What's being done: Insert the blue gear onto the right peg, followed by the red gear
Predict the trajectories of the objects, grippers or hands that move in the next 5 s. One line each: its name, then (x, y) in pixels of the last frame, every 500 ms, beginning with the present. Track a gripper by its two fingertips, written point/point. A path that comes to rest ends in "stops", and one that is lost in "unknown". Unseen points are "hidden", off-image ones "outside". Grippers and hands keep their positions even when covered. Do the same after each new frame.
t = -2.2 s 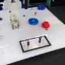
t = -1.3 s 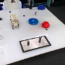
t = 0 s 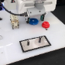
blue gear: (34, 21) (34, 21) (35, 20) (37, 18) (38, 17) (40, 17) (42, 21) (42, 29) (42, 36) (41, 36) (41, 36)
gripper: (29, 21)/(42, 19) (29, 22)/(42, 19) (31, 21)/(40, 20) (32, 19)/(41, 18) (33, 17)/(43, 15) (34, 17)/(45, 15) (35, 20)/(47, 19) (35, 29)/(48, 27) (34, 37)/(47, 35) (34, 39)/(46, 36) (34, 36)/(46, 34)

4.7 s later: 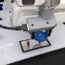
blue gear: (41, 36) (41, 36) (41, 37) (41, 37) (41, 37) (41, 39) (40, 41) stops
gripper: (33, 37)/(46, 35) (33, 37)/(46, 35) (33, 38)/(46, 36) (33, 37)/(46, 35) (34, 38)/(46, 36) (33, 41)/(45, 39) (33, 42)/(45, 40) (32, 38)/(50, 34) (34, 29)/(51, 26) (38, 24)/(54, 21) (42, 22)/(56, 20)

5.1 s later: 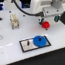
red gear: (46, 25) (46, 25) (47, 25) (49, 24) (49, 22) (48, 21) (46, 23) (45, 28) (45, 32) (44, 37) (44, 37)
gripper: (42, 23)/(56, 20) (41, 26)/(54, 24) (41, 27)/(54, 24) (45, 26)/(51, 25) (47, 22)/(54, 21) (46, 22)/(54, 21) (42, 24)/(50, 22) (39, 29)/(49, 27) (40, 35)/(49, 34) (39, 39)/(48, 37) (39, 39)/(48, 37)

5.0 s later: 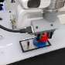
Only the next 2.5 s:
red gear: (44, 37) (43, 35) (41, 37) (41, 38) (41, 39) (40, 39)
gripper: (39, 39)/(48, 37) (38, 37)/(47, 35) (36, 40)/(44, 38) (36, 39)/(45, 38) (35, 42)/(44, 40) (35, 40)/(48, 38)

